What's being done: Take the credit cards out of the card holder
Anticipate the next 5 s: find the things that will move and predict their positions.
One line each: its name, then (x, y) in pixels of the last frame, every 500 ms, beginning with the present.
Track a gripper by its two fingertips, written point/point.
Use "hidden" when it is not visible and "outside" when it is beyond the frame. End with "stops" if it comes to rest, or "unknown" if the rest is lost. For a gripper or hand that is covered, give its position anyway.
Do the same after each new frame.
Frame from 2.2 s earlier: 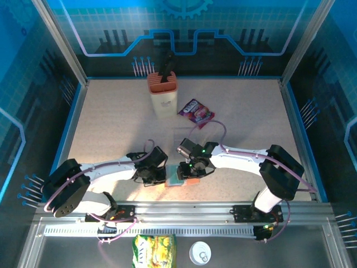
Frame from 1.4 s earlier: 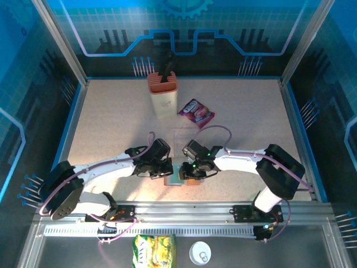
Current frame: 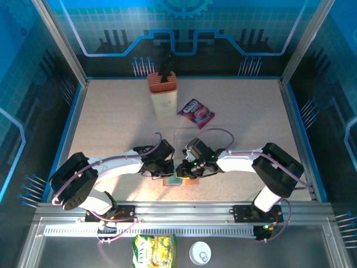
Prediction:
teal credit card: (174, 174) (174, 174) (174, 174) (174, 174) (176, 174) (180, 173) (187, 171) (190, 166) (191, 155) (190, 143) (187, 139)
robot's left gripper: (170, 175)/(170, 175) (170, 175)/(170, 175) (169, 175)/(169, 175) (169, 176)/(169, 176) (169, 176)/(169, 176) (168, 176)/(168, 176) (168, 176)/(168, 176) (172, 173)/(172, 173) (172, 168)/(172, 168) (167, 170)/(167, 170) (158, 173)/(159, 172)
robot's right gripper: (177, 176)/(180, 177) (180, 176)/(183, 176) (181, 173)/(184, 174) (180, 175)/(183, 176) (181, 175)/(182, 176) (184, 175)/(185, 175) (191, 173)/(191, 173) (194, 168)/(194, 168) (194, 154)/(194, 154) (195, 141)/(195, 141) (188, 137)/(188, 137)

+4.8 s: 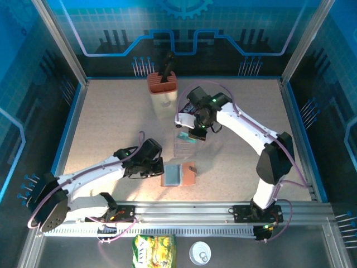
teal credit card: (187, 137) (186, 141) (186, 145) (186, 149) (186, 149) (186, 149) (186, 149) hidden hidden hidden hidden
robot's right gripper: (191, 137)/(191, 137) (187, 139)/(187, 139) (189, 143)/(189, 143) (188, 147)/(188, 147) (187, 147)/(187, 144) (187, 142)/(188, 138) (185, 149)/(187, 149) (170, 169)/(174, 168) (167, 172)/(172, 171) (167, 175)/(174, 175) (172, 177)/(178, 176)

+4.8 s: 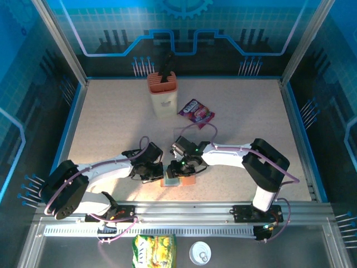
robot's left gripper: (160, 178)/(160, 178) (160, 177)/(160, 177) (163, 169)/(163, 169) (161, 177)/(161, 177) (161, 177)/(161, 177) (161, 177)/(161, 177) (162, 172)/(167, 170) stops

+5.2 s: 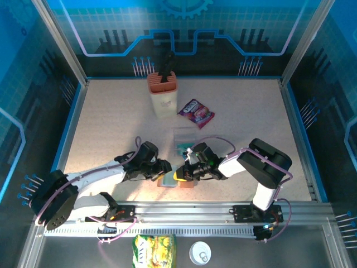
robot's left gripper: (164, 174)/(170, 171) (167, 174)/(171, 171) (168, 174)/(171, 172) (173, 171)/(178, 168) (185, 173)/(192, 170) (185, 175)/(193, 171) (185, 175)/(193, 171) (184, 176)/(193, 172) (183, 176)/(192, 173) (183, 176)/(191, 172) (180, 170)/(189, 166)
robot's right gripper: (175, 178)/(175, 178) (174, 177)/(175, 178) (177, 176)/(181, 177) (187, 176)/(193, 176) (198, 176)/(205, 176) (199, 178)/(206, 178) (202, 179)/(208, 179) (198, 180)/(200, 180) (194, 177)/(194, 177) (193, 176)/(193, 176) (198, 173)/(198, 173)

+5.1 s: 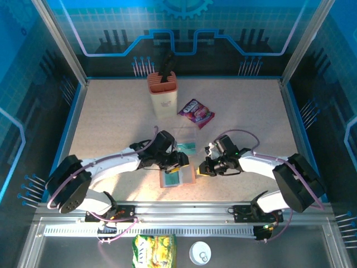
robot's left gripper: (179, 169)/(188, 165) (166, 167)/(174, 163) (160, 170)/(167, 166) (163, 172)/(166, 170) (169, 174)/(169, 174) stops
robot's right gripper: (199, 173)/(199, 173) (203, 174)/(206, 175) (200, 164)/(204, 164) (175, 174)/(179, 174) (178, 175)/(183, 176) (177, 175)/(182, 175) (177, 175)/(182, 175) (176, 174)/(180, 175) (175, 175)/(180, 176) (177, 176)/(181, 177) (179, 178)/(183, 178)

